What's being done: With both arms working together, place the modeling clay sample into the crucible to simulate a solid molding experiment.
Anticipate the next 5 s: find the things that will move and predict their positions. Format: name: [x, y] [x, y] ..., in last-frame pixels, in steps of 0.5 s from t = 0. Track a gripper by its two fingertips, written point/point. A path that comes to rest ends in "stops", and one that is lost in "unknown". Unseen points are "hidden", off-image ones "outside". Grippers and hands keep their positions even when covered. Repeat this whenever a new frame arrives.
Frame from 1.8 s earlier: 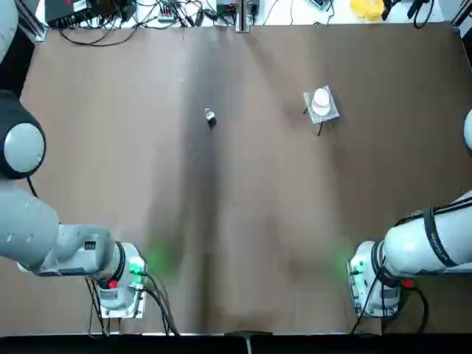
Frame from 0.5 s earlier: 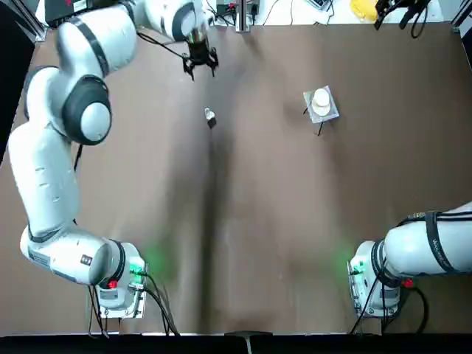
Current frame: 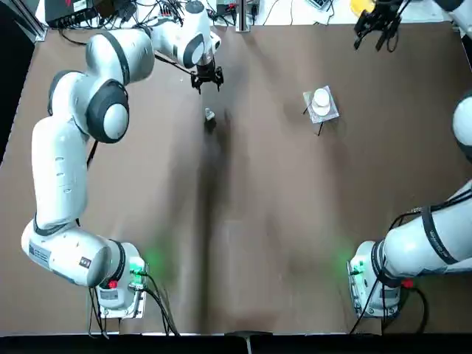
white modeling clay sample: [209, 115] [209, 115] [209, 115] [209, 115] [209, 115] [208, 115] [209, 115] [209, 114] [208, 113] [207, 99] [217, 86]
small white crucible: [322, 97] [322, 97] [322, 97] [322, 97] [322, 97] [322, 97] [321, 97] [320, 90] [296, 83] [272, 87] [252, 91]
left gripper: [200, 94]/[219, 91] [201, 99]/[220, 97] [202, 104]/[221, 102] [203, 110]/[218, 108] [204, 115]/[216, 112] [204, 116]/[213, 114] [204, 117]/[215, 116] [206, 117]/[213, 115] [204, 115]/[212, 114] [203, 101]/[211, 99] [213, 87]/[221, 85]
right gripper: [355, 49]/[378, 51] [336, 75]/[349, 78] [324, 91]/[331, 95] [325, 95]/[330, 98] [325, 98]/[330, 101] [327, 99]/[329, 102] [327, 99]/[329, 103] [327, 91]/[329, 94] [302, 86]/[304, 89] [277, 91]/[279, 94] [255, 96]/[257, 99]

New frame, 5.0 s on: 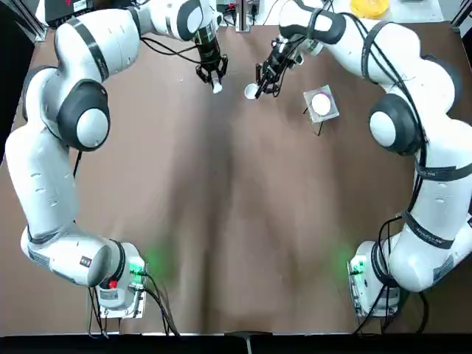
white modeling clay sample: [217, 86] [225, 81] [232, 84] [235, 89] [238, 91] [240, 91] [244, 88] [264, 80] [294, 76] [323, 80] [323, 91]
small white crucible: [252, 91] [245, 96] [243, 95] [241, 93] [241, 92] [242, 90] [244, 88] [265, 79] [295, 76] [323, 79] [323, 91]
left gripper: [213, 87]/[221, 85] [221, 83]/[229, 79] [228, 85]/[236, 82] [231, 91]/[239, 87] [232, 92]/[241, 87] [234, 90]/[243, 84] [228, 84]/[244, 71] [196, 68]/[215, 53] [149, 47]/[169, 39] [103, 28]/[123, 28] [97, 27]/[120, 31]
right gripper: [255, 96]/[257, 99] [248, 100]/[249, 104] [246, 98]/[248, 102] [245, 96]/[247, 100] [245, 95]/[247, 99] [246, 95]/[247, 98] [248, 92]/[250, 96] [269, 83]/[271, 87] [300, 78]/[302, 82] [329, 81]/[331, 85] [330, 92]/[332, 95]

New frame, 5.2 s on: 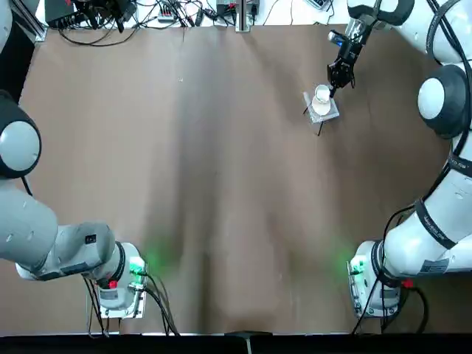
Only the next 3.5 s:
left gripper: [97, 27]/[121, 32] [96, 27]/[122, 32] [92, 28]/[119, 32] [90, 28]/[116, 33] [86, 25]/[111, 28] [77, 31]/[103, 26] [78, 27]/[105, 25] [87, 27]/[114, 27]
right gripper: [330, 94]/[332, 98] [329, 99]/[331, 103] [329, 100]/[332, 104] [325, 96]/[337, 102] [326, 93]/[339, 97] [328, 81]/[342, 87] [344, 52]/[360, 58] [373, 21]/[395, 22]

